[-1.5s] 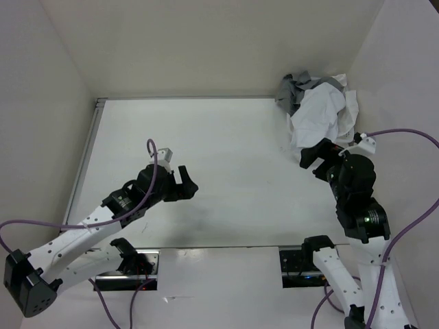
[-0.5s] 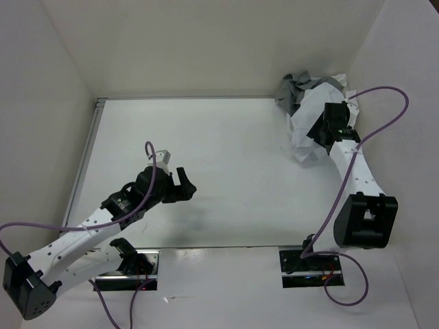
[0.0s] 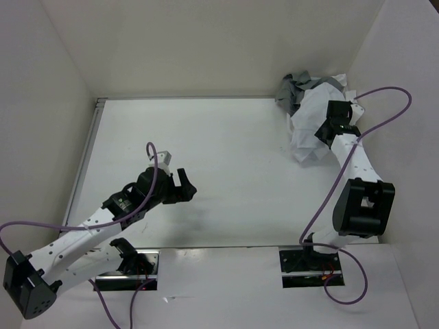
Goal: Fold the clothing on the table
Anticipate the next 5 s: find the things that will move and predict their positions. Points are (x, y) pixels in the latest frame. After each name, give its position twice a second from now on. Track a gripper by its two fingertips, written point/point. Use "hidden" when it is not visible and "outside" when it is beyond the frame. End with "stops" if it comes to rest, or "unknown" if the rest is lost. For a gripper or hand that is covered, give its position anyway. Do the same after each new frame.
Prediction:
white cloth garment: (316, 121) (316, 120) (316, 120) (315, 120) (311, 117) (295, 115) (265, 132) (233, 123) (187, 87) (214, 135) (225, 153)
robot's left gripper: (175, 191)/(195, 189) (175, 191)/(195, 189) (175, 191)/(195, 189) (175, 190)/(195, 189) (176, 191)/(195, 189) (181, 190)/(200, 189) (187, 183)/(203, 184) (191, 180)/(208, 181) (190, 179)/(207, 180) (187, 179)/(204, 180) (194, 193)/(211, 193)
robot's right gripper: (324, 136)/(332, 142) (320, 135)/(328, 141) (320, 133)/(322, 135) (320, 135)/(325, 139) (314, 120)/(314, 120) (307, 80)/(307, 80) (271, 103)/(271, 103) (230, 97)/(230, 97) (214, 56)/(214, 56) (247, 145)/(255, 146) (258, 152)/(274, 153)

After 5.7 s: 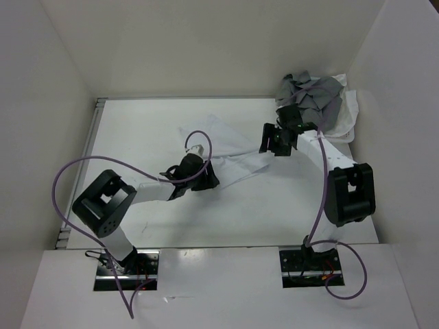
white cloth garment: (225, 153) (225, 150) (224, 153) (221, 154) (217, 154) (214, 156) (221, 193) (217, 176) (224, 133) (223, 124) (224, 137)
robot's left gripper: (207, 184)/(219, 182) (216, 178)/(224, 176) (211, 180)/(211, 180) (200, 182)/(200, 182) (200, 182)/(200, 182) (167, 148)/(167, 148) (168, 165)/(168, 165) (174, 158)/(174, 158) (188, 122)/(188, 122) (180, 85)/(180, 85) (187, 154)/(187, 154)
robot's right gripper: (261, 151)/(275, 154) (264, 157)/(278, 160) (271, 154)/(284, 157) (264, 159)/(275, 163) (261, 166)/(261, 166) (273, 133)/(273, 133) (272, 157)/(272, 157) (260, 168)/(260, 168) (260, 109)/(260, 109) (265, 91)/(265, 91) (259, 154)/(259, 154)

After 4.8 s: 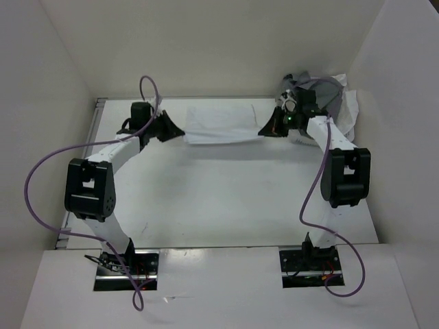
white cloth garment: (222, 126) (224, 149) (219, 166) (219, 157) (218, 152) (217, 152) (216, 148) (213, 141) stops
robot's left gripper: (183, 132)/(183, 132) (184, 166)/(184, 166) (180, 188)/(180, 188) (185, 163)/(185, 163) (180, 153)/(180, 153) (183, 154)/(183, 154) (185, 134)/(185, 134) (182, 119)/(183, 118) (178, 116)/(187, 104) (183, 122)/(184, 121) (188, 124)/(188, 124)
robot's right gripper: (260, 133)/(260, 133) (261, 168)/(261, 168) (260, 195)/(260, 195) (257, 160)/(257, 160) (254, 145)/(254, 145) (246, 146)/(247, 147) (241, 129)/(247, 134) (241, 112)/(248, 117) (229, 134)/(232, 135) (226, 142)/(228, 143) (230, 151)/(233, 152)

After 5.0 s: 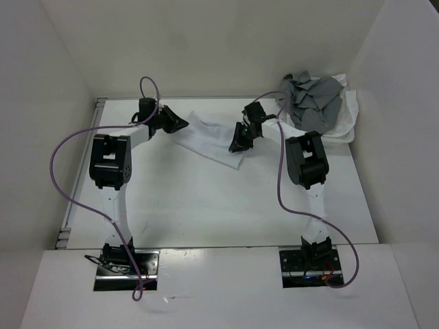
white cloth garment: (211, 140) (226, 162) (233, 167) (233, 167) (233, 167) (233, 167) (233, 166) (236, 164) stops
robot's left gripper: (188, 124)/(188, 124) (186, 134)/(186, 134) (206, 134)/(206, 134) (204, 146)/(204, 146) (206, 144)/(206, 144) (207, 145)/(207, 145) (206, 146)/(206, 146) (206, 148)/(206, 148) (206, 149)/(206, 149) (206, 150)/(206, 150) (209, 153)/(209, 153)
robot's right gripper: (230, 151)/(233, 152) (239, 182)/(242, 182) (218, 156)/(220, 157) (252, 135)/(254, 136) (242, 148)/(247, 150) (234, 145)/(241, 145) (231, 153)/(233, 153) (236, 147)/(236, 147) (240, 146)/(246, 147) (240, 131)/(244, 130) (246, 154)/(247, 154)

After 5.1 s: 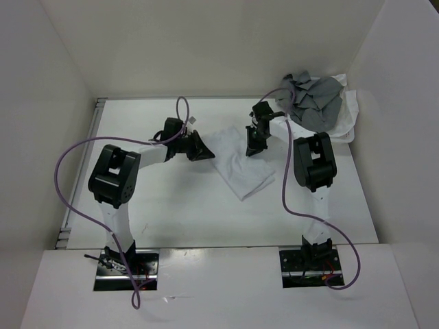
white cloth garment: (237, 162) (238, 162) (241, 163) (242, 163) (242, 163) (242, 163) (246, 161) (263, 150) (236, 170) (222, 187) (223, 186)
robot's left gripper: (215, 156)/(215, 156) (224, 164)/(224, 164) (222, 168)/(222, 168) (221, 170)/(221, 170) (223, 168)/(223, 168) (224, 175)/(224, 175) (224, 174)/(224, 174) (223, 175)/(223, 175) (216, 143)/(216, 143) (210, 158)/(210, 158) (209, 166)/(209, 166)
robot's right gripper: (247, 155)/(248, 155) (247, 153)/(248, 153) (236, 148)/(237, 147) (227, 165)/(228, 165) (228, 171)/(228, 171) (231, 168)/(231, 168) (243, 156)/(243, 156) (261, 147)/(261, 147) (225, 172)/(225, 172) (223, 174)/(231, 173) (241, 190)/(251, 189)

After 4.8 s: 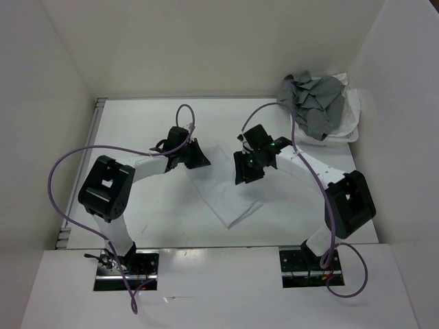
robot's left gripper: (210, 163)/(210, 163) (210, 160)/(210, 160) (194, 156)/(194, 156) (188, 166)/(188, 166) (184, 170)/(184, 170) (184, 170)/(184, 170) (187, 168)/(187, 168) (210, 168)/(210, 168) (224, 182)/(224, 182) (227, 184)/(227, 184) (227, 189)/(227, 189)
robot's right gripper: (236, 183)/(245, 182) (241, 196)/(252, 196) (238, 204)/(250, 208) (237, 195)/(249, 201) (247, 198)/(259, 206) (248, 200)/(251, 202) (257, 197)/(257, 197) (262, 192)/(262, 192) (254, 180)/(254, 180) (245, 169)/(245, 169) (236, 162)/(236, 162)

